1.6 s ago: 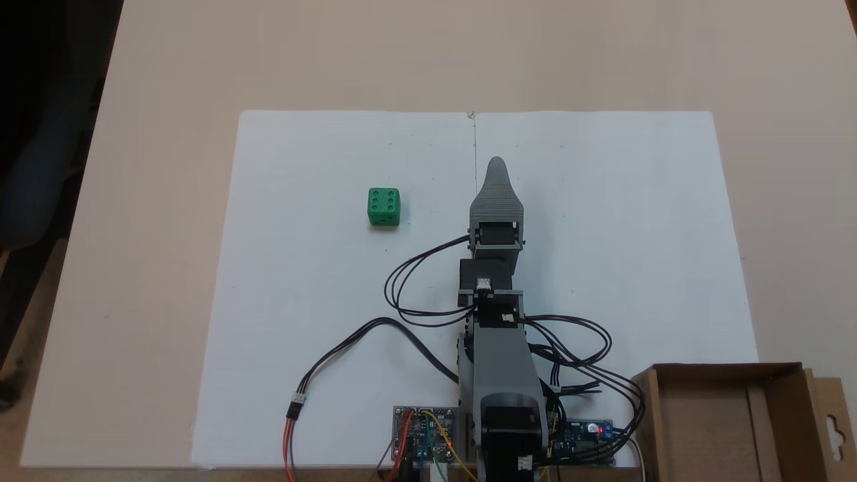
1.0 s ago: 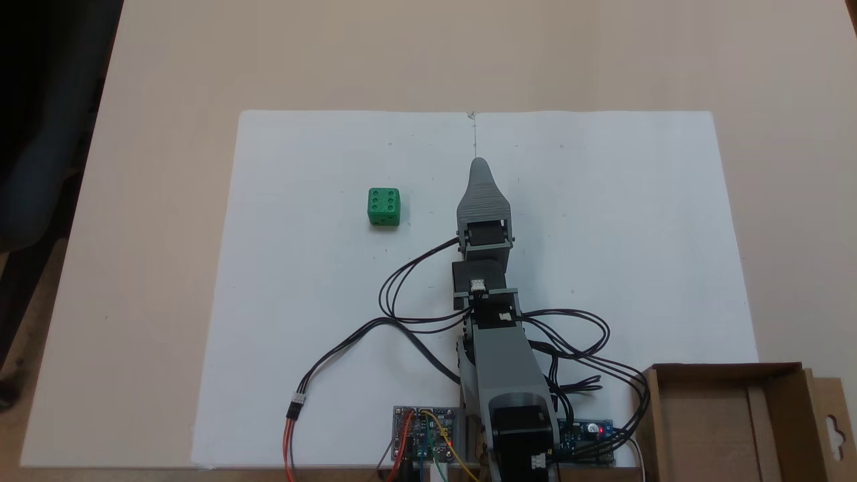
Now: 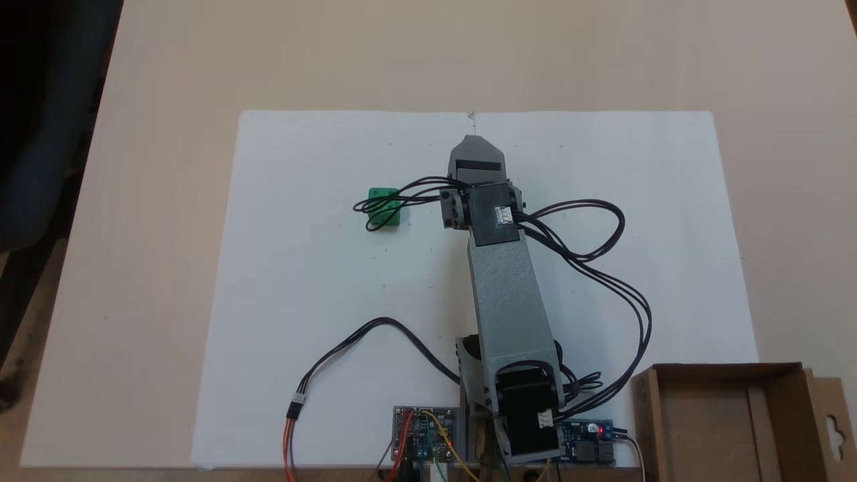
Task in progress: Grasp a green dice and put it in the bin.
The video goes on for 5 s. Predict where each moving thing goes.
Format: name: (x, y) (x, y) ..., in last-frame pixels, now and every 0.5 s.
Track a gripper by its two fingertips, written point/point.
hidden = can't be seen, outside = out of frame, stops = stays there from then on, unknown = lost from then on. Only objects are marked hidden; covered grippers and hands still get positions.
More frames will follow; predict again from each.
gripper: (446, 120)/(457, 166) (413, 171)/(444, 208) (332, 150)/(375, 174) (304, 167)/(351, 181) (307, 174)/(354, 187) (321, 176)/(365, 190) (324, 186)/(368, 198) (331, 185)/(374, 198) (337, 198)/(378, 209) (339, 202)/(379, 213) (357, 205)/(379, 211)

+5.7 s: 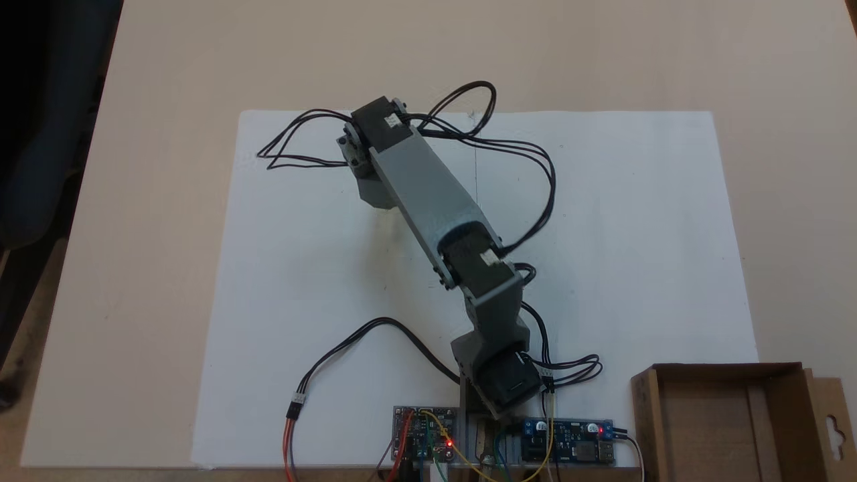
gripper: (352, 169)/(375, 178) (361, 130)/(385, 143) (570, 105)/(566, 132) (769, 230)/(740, 243) (818, 404)/(783, 393) (839, 422)/(781, 400) (826, 345)/(762, 339) (655, 103)/(627, 150) (511, 53)/(513, 106) (496, 72)/(499, 122) (481, 157)/(484, 200)

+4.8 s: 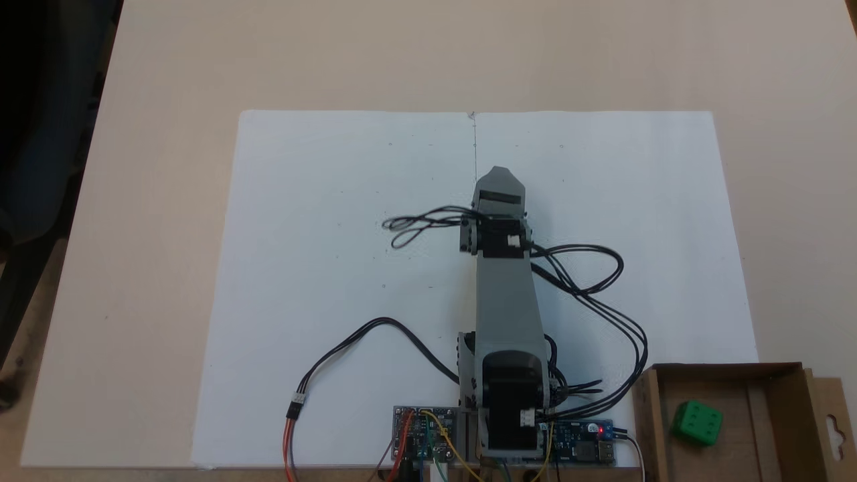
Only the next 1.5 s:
gripper: (481, 147)/(485, 192) (484, 166)/(485, 206) (485, 171)/(485, 204) (490, 162)/(487, 190)

